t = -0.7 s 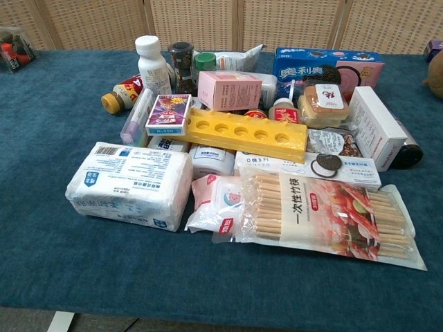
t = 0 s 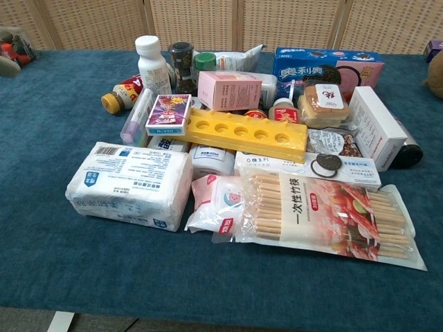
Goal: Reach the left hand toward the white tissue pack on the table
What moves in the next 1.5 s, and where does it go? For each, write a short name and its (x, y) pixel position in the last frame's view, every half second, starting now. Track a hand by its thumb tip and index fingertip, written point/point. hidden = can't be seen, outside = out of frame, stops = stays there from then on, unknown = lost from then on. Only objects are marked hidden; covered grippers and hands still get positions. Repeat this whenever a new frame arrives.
purple playing card box: (170, 115) (170, 115) (174, 115) (178, 114)
clear pastel toothbrush case: (138, 118) (138, 118) (146, 117) (153, 116)
left robot hand: (0, 169)/(20, 70) (39, 237)/(106, 139) (79, 233)/(135, 143) (98, 212)/(133, 148)

